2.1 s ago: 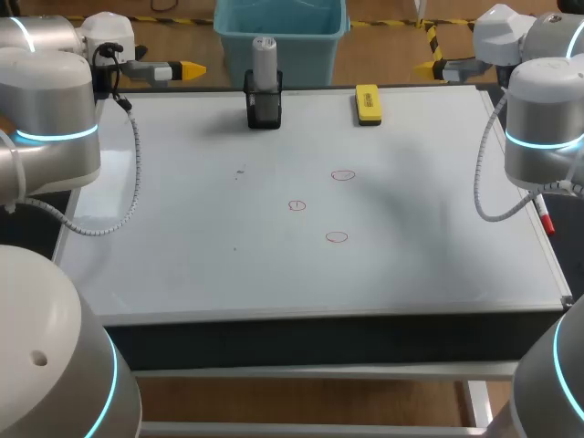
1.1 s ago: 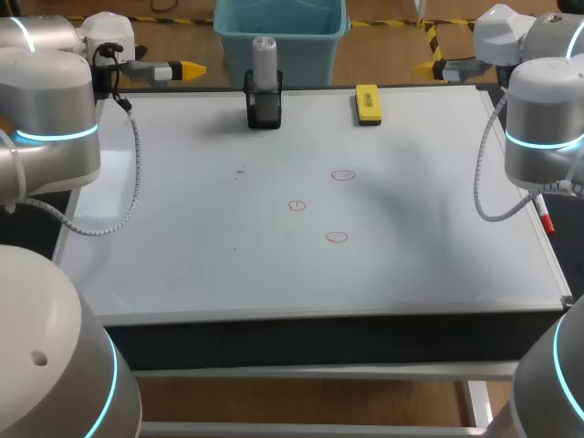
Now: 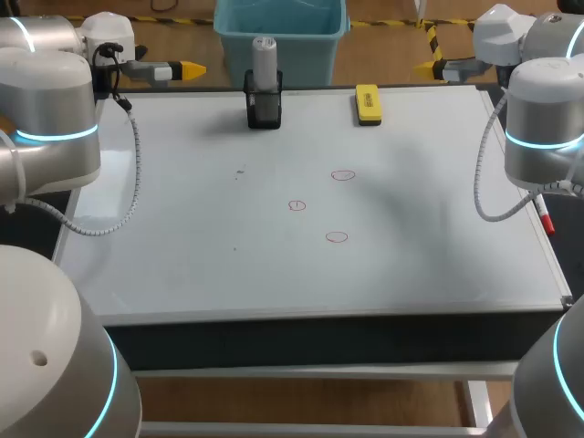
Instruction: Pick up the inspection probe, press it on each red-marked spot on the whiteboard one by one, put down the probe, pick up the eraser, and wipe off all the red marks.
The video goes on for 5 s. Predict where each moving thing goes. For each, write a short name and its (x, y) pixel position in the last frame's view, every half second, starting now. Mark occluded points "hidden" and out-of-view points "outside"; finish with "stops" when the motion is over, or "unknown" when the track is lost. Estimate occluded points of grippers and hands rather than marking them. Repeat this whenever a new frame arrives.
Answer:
robot's left gripper: (172, 58) (172, 58) (172, 58) (207, 70) (228, 71) (248, 67) (266, 62) (274, 60) (282, 58) (280, 57) (277, 56)

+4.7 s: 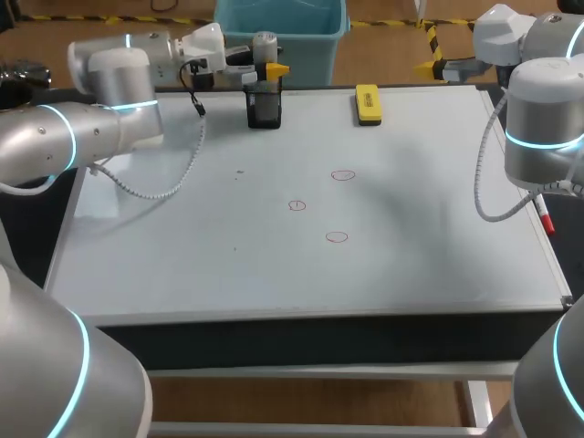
grey cylindrical probe: (266, 77) (266, 66) (264, 51) (250, 37) (219, 42) (190, 68) (179, 90) (178, 98) stops
robot's left gripper: (279, 58) (277, 52) (278, 31) (266, 9) (231, 18) (199, 47) (189, 71) (189, 77) stops
robot's right gripper: (442, 49) (442, 49) (442, 49) (442, 49) (442, 49) (442, 49) (442, 49) (442, 49) (442, 49) (429, 70) (401, 82)

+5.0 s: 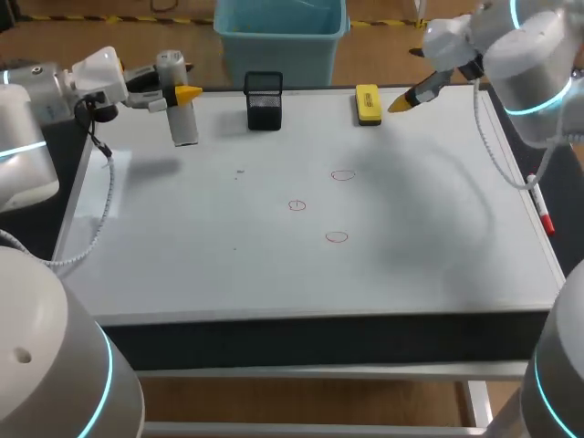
yellow whiteboard eraser: (369, 105) (369, 105) (369, 105) (369, 105) (369, 105) (369, 105) (369, 105) (369, 105) (373, 103) (388, 103) (419, 112)
robot's right gripper: (401, 82) (388, 96) (382, 96) (380, 96) (385, 91) (376, 98) (371, 100) (372, 104) (373, 104) (385, 100) (421, 110)

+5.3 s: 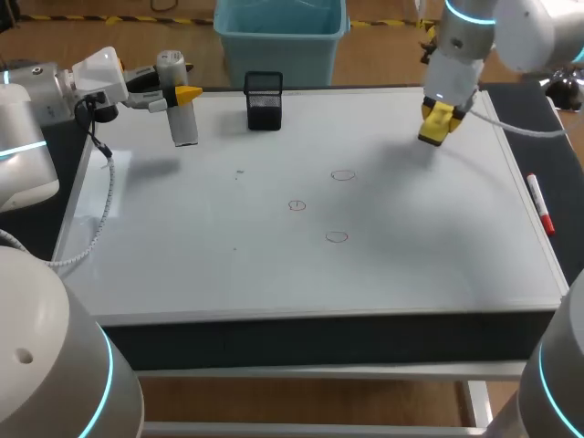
grey cylindrical probe: (178, 98) (178, 98) (178, 98) (178, 98) (178, 98) (178, 98) (205, 115) (249, 134) (278, 150) (287, 157) (293, 159)
yellow whiteboard eraser: (439, 123) (456, 136) (469, 145) (467, 143) stops
robot's left gripper: (189, 77) (189, 77) (189, 77) (189, 77) (189, 77) (189, 77) (215, 91) (264, 112) (296, 131) (301, 139) (308, 141)
robot's right gripper: (440, 121) (468, 138) (474, 146) (470, 142) stops

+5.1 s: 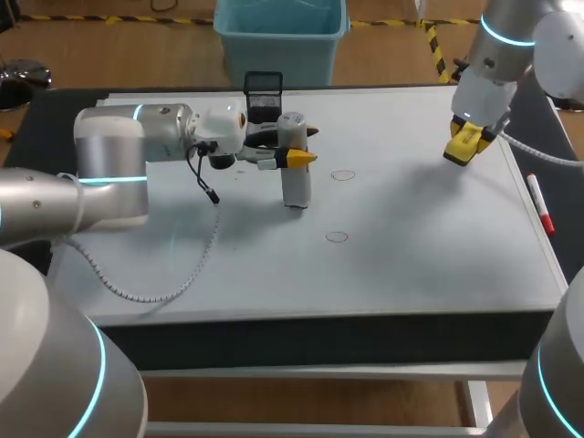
grey cylindrical probe: (294, 160) (294, 162) (294, 162) (287, 147) (255, 120) (223, 109) (200, 107) (176, 106) (167, 105) stops
yellow whiteboard eraser: (465, 142) (465, 142) (465, 142) (465, 142) (465, 142) (465, 142) (465, 142) (465, 142) (452, 146) (406, 158) (356, 174)
robot's left gripper: (310, 141) (310, 144) (310, 145) (306, 133) (273, 97) (214, 82) (182, 83) stops
robot's right gripper: (469, 142) (469, 142) (469, 142) (469, 142) (469, 142) (469, 142) (469, 142) (469, 142) (464, 146) (408, 156) (350, 176)

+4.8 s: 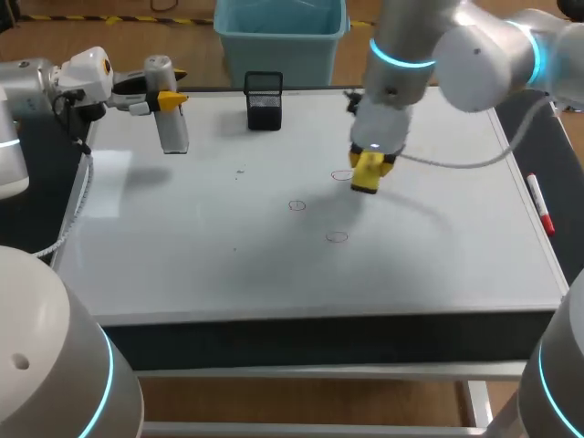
yellow whiteboard eraser: (369, 169) (337, 182) (305, 195) (292, 204) (294, 209) (309, 205) (324, 195) (350, 181) (418, 157) (472, 146) (493, 141)
robot's right gripper: (370, 167) (323, 188) (297, 196) (291, 200) (293, 205) (312, 203) (326, 192) (349, 180) (420, 154) (475, 145) (494, 142)

